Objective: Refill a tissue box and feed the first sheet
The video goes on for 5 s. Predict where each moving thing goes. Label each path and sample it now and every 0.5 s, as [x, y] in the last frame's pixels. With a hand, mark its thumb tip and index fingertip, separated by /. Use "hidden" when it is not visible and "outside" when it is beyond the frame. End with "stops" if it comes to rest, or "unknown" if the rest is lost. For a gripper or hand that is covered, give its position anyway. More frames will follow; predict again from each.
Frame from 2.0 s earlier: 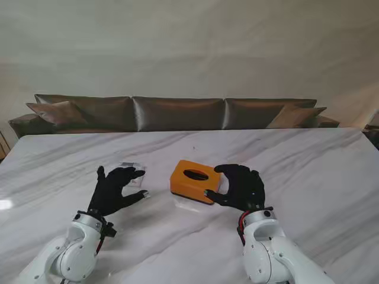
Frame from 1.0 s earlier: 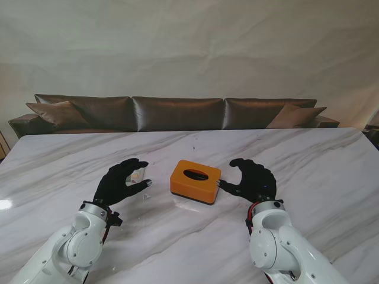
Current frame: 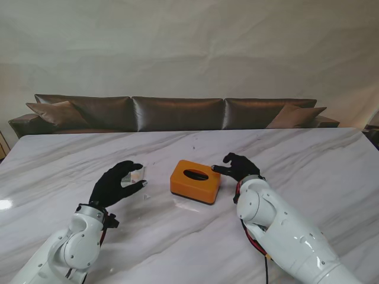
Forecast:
orange tissue box cover: [195, 181] [195, 181] [192, 182] [185, 187] [182, 197] [186, 204] stops
black tissue box base: [195, 189] [195, 189] [192, 190] [185, 195] [182, 205] [186, 212] stops
left robot hand: [146, 182]/[142, 166] [146, 183]/[142, 167] [143, 184]/[139, 168] [143, 184]/[138, 169] [143, 185]/[139, 170] [145, 185]/[140, 170] [145, 184]/[141, 169] [144, 184]/[140, 168] [141, 186]/[137, 170] [137, 189]/[134, 173] [137, 190]/[134, 173]
right robot hand: [212, 167]/[224, 161] [202, 169]/[212, 162] [191, 174]/[200, 164] [185, 184]/[190, 168] [181, 193]/[185, 175] [181, 199]/[184, 180] [188, 197]/[184, 175] [187, 205]/[182, 181] [181, 218]/[177, 193] [179, 224]/[175, 199] [179, 225]/[176, 200]

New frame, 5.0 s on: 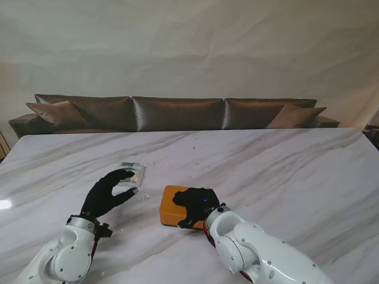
orange tissue box cover: [186, 206] [187, 207] [186, 202] [191, 191] [195, 186] [194, 187] [191, 187] [184, 187] [180, 187] [176, 187] [174, 188]
black tissue box base: [186, 214] [187, 214] [186, 209] [187, 198] [187, 193] [184, 192] [180, 191] [173, 189] [169, 189] [165, 188] [162, 188]
left robot hand: [137, 190]/[134, 173] [136, 190]/[132, 174] [136, 190]/[133, 176] [148, 195]/[146, 176] [169, 198]/[166, 180] [182, 195]/[172, 176] [183, 193]/[172, 175] [180, 195]/[167, 178] [177, 196]/[164, 179] [174, 198]/[161, 179] [172, 199]/[158, 180]
right robot hand: [179, 225]/[176, 200] [185, 226]/[176, 201] [188, 221]/[176, 194] [188, 208]/[188, 177] [189, 201]/[197, 175] [186, 202]/[198, 178] [183, 203]/[198, 181] [175, 203]/[193, 182] [170, 204]/[189, 183] [166, 205]/[186, 184] [162, 206]/[183, 184]

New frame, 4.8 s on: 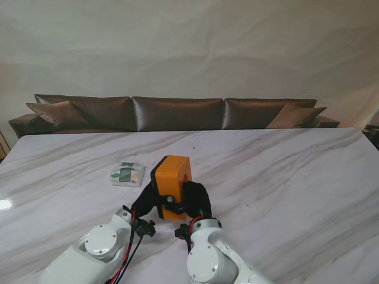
orange tissue box cover: [174, 188] [173, 188] [171, 188] [169, 189] [171, 189] [174, 190] [189, 187] [205, 185] [213, 188] [217, 189] [218, 190]
black tissue box base: [163, 188] [161, 189] [159, 189] [157, 189] [158, 190] [160, 192] [162, 196] [165, 199] [167, 197] [168, 202] [169, 209]
left robot hand: [172, 199]/[159, 180] [172, 200]/[157, 180] [172, 201]/[155, 179] [172, 202]/[154, 179] [173, 202]/[155, 180] [176, 203]/[158, 180] [176, 209]/[167, 184] [175, 216]/[175, 187] [173, 217]/[176, 187] [172, 223]/[176, 191] [173, 231]/[178, 196]
right robot hand: [163, 206]/[184, 184] [162, 208]/[182, 184] [161, 209]/[181, 183] [160, 211]/[180, 183] [161, 211]/[183, 183] [163, 213]/[186, 183] [177, 209]/[199, 182] [192, 206]/[214, 182] [198, 208]/[222, 185] [202, 210]/[227, 187] [203, 210]/[227, 188]

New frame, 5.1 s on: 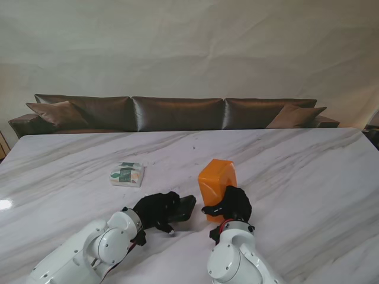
orange tissue box cover: [218, 190] [220, 189] [221, 189] [222, 190] [220, 187] [211, 179] [199, 180] stops
black tissue box base: [170, 211] [174, 219] [174, 222] [174, 229] stops
left robot hand: [173, 232]/[179, 197] [178, 244]/[183, 206] [179, 247]/[184, 207] [181, 250]/[185, 210] [179, 238]/[180, 196] [191, 225]/[191, 180] [192, 220]/[193, 180] [190, 220]/[191, 183] [191, 217]/[187, 186] [189, 215]/[182, 187] [188, 213]/[181, 184]
right robot hand: [203, 210]/[227, 188] [204, 209]/[229, 188] [205, 209]/[230, 188] [207, 210]/[232, 188] [203, 206]/[230, 185] [192, 195]/[221, 176] [181, 192]/[213, 178] [178, 189]/[210, 182] [180, 188]/[208, 185] [176, 191]/[203, 187] [180, 189]/[205, 188]

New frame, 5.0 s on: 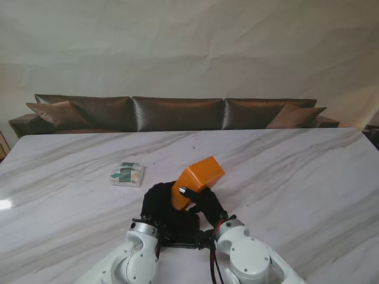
orange tissue box cover: [197, 182] [198, 182] [198, 184] [197, 182] [197, 180] [197, 179] [195, 176] [190, 164] [192, 167] [197, 170] [192, 177]
left robot hand: [188, 213]/[181, 184] [187, 212]/[181, 181] [186, 211]/[179, 181] [185, 209]/[176, 179] [183, 204]/[174, 176] [181, 200]/[173, 173] [180, 197]/[171, 171] [177, 187]/[166, 162] [176, 185]/[173, 160] [178, 184]/[181, 160] [173, 189]/[178, 165]
right robot hand: [180, 189]/[205, 188] [184, 193]/[208, 187] [183, 197]/[207, 190] [184, 197]/[204, 189] [184, 197]/[201, 188] [185, 197]/[200, 187] [185, 197]/[197, 184] [190, 204]/[196, 184] [201, 208]/[209, 186] [211, 207]/[221, 186] [211, 208]/[221, 188]

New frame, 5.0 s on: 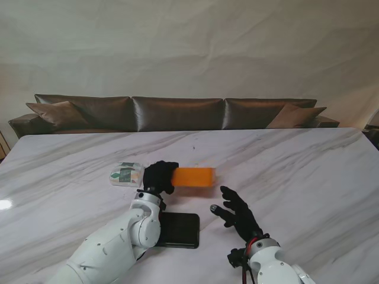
orange tissue box cover: [192, 177] [191, 179] [191, 183] [190, 188] stops
left robot hand: [173, 189]/[178, 165] [172, 191]/[179, 167] [173, 195]/[179, 177] [174, 199]/[178, 186] [175, 200]/[177, 190] [173, 192]/[171, 181] [159, 179]/[155, 163] [149, 180]/[146, 155] [148, 179]/[145, 152] [147, 183]/[144, 157] [140, 194]/[147, 169]
right robot hand: [211, 208]/[221, 188] [210, 207]/[220, 188] [210, 208]/[220, 189] [211, 209]/[220, 190] [211, 209]/[220, 190] [211, 209]/[220, 189] [210, 207]/[219, 189] [212, 203]/[219, 186] [214, 197]/[221, 183] stops

